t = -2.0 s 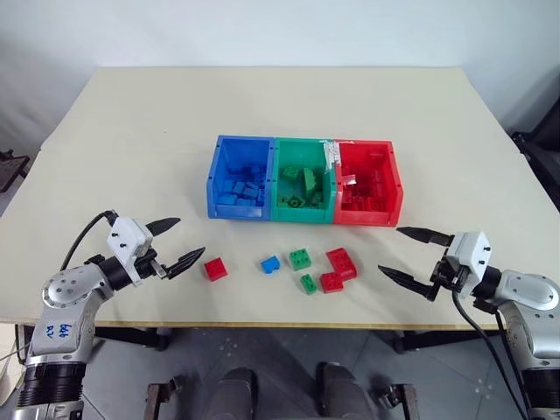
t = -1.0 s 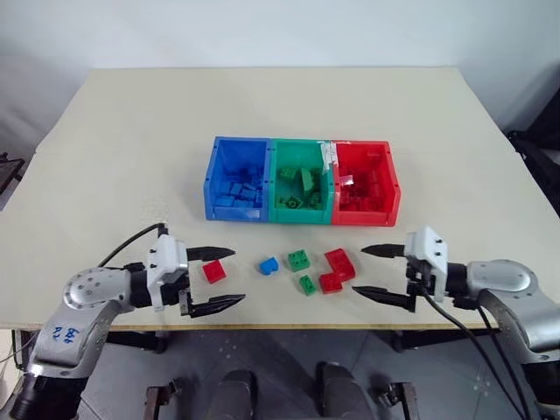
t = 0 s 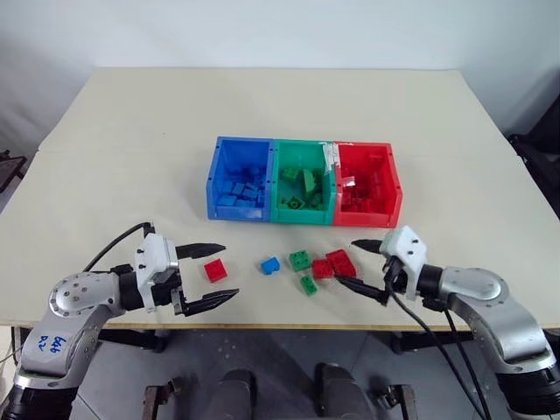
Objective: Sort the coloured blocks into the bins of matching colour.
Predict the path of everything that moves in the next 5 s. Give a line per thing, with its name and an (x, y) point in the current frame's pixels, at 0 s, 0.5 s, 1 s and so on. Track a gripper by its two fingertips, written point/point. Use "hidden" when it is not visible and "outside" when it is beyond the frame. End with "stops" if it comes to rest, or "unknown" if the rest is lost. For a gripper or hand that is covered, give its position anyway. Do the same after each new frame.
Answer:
large curved red block: (341, 265) (340, 266) (341, 265) (353, 237) (363, 192) (351, 195) (357, 197) (353, 196) (350, 195) (357, 198) (358, 198)
square red block: (322, 269) (321, 269) (321, 265) (321, 268) (320, 270) (314, 268) (318, 269) (313, 269) (374, 175) (353, 178) (360, 182)
left gripper: (227, 248)/(239, 290) (244, 246)/(253, 291) (249, 249)/(257, 294) (232, 238)/(246, 280) (198, 229)/(219, 267) (238, 231)/(251, 273) (214, 248)/(228, 287) (215, 245)/(233, 284) (227, 220)/(251, 258) (223, 220)/(243, 257) (215, 243)/(229, 283)
right gripper: (351, 242)/(334, 276) (356, 260)/(336, 288) (347, 255)/(330, 274) (366, 228)/(348, 242) (383, 165)/(357, 182) (403, 233)/(395, 272) (318, 251)/(328, 293) (316, 259)/(318, 278) (382, 173)/(368, 188) (381, 167)/(360, 199) (352, 254)/(352, 299)

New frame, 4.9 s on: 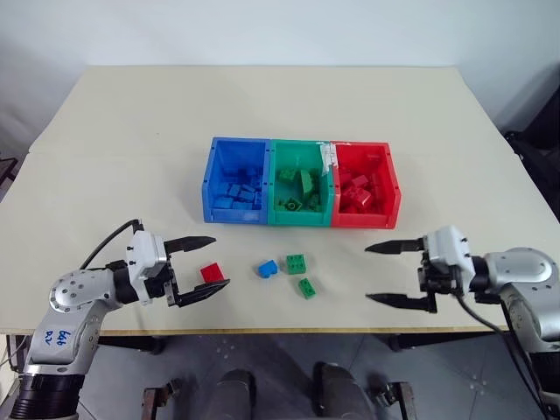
small green block: (306, 288) (309, 289) (307, 287) (285, 226) (274, 246) (272, 246) (272, 246) (272, 246) (273, 246) stops
square green block: (296, 263) (297, 264) (292, 258) (290, 259) (289, 261) (288, 260) (288, 259) (295, 210) (298, 171) (290, 182) (291, 183)
left gripper: (216, 240)/(230, 280) (209, 255)/(223, 297) (211, 250)/(225, 291) (193, 240)/(215, 278) (190, 237)/(215, 274) (199, 243)/(220, 281) (203, 246)/(222, 285) (202, 243)/(221, 282) (195, 238)/(216, 275) (184, 234)/(205, 269) (242, 225)/(255, 260)
right gripper: (364, 249)/(366, 296) (304, 272)/(297, 313) (297, 279)/(295, 297) (297, 180)/(289, 197) (300, 173)/(282, 207) (290, 226)/(276, 261) (285, 248)/(276, 274) (296, 200)/(283, 220) (318, 178)/(304, 204) (349, 235)/(345, 273) (357, 252)/(354, 294)

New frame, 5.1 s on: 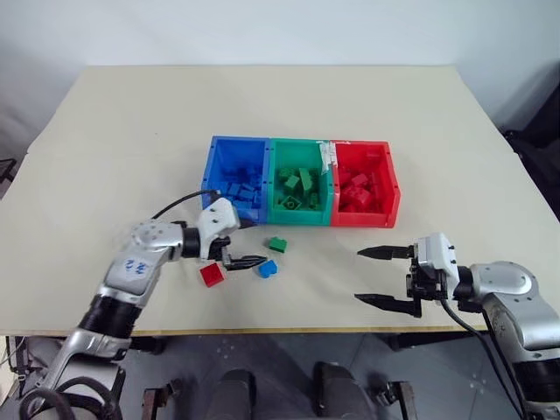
small green block: (277, 244) (282, 243) (297, 234) (296, 178) (291, 178) (299, 178) (302, 178) (301, 178) (305, 178) (301, 178) (298, 179)
small blue block: (268, 269) (271, 268) (274, 268) (272, 268) (267, 269) (272, 269) (273, 268) (257, 240) (222, 174) (245, 176) (251, 181)
left gripper: (257, 223)/(268, 258) (279, 229)/(287, 249) (295, 226)/(297, 239) (303, 157)/(312, 170) (238, 183)/(252, 221) (222, 220)/(238, 260) (253, 240)/(267, 270) (259, 226)/(270, 242) (220, 167)/(235, 175) (229, 149)/(254, 168) (155, 211)/(180, 240)
right gripper: (357, 253)/(354, 296) (366, 256)/(359, 298) (364, 253)/(354, 294) (425, 202)/(392, 231) (380, 214)/(360, 255) (375, 234)/(367, 278) (382, 248)/(376, 293) (387, 242)/(374, 286) (388, 212)/(365, 252) (391, 203)/(365, 242) (365, 224)/(355, 269)

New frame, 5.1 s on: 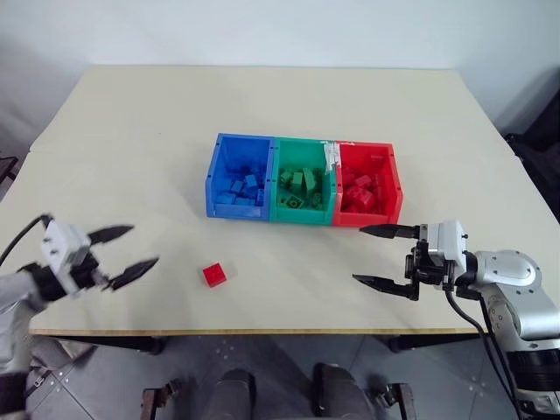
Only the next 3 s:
square red block: (214, 275) (222, 260) (225, 244) (270, 192) (366, 162) (358, 206) (354, 206)
small blue block: (250, 181) (257, 180) (259, 180) (262, 179) hidden hidden (253, 180)
left gripper: (135, 227)/(159, 258) (173, 238)/(190, 265) (217, 229)/(229, 250) (287, 179)/(295, 198) (387, 139)/(395, 162) (356, 149)/(373, 188) (238, 185)/(250, 224)
right gripper: (359, 229)/(352, 276) (364, 241)/(358, 286) (372, 247)/(363, 292) (402, 240)/(378, 277) (443, 238)/(400, 262) (434, 234)/(392, 261) (388, 234)/(366, 272)

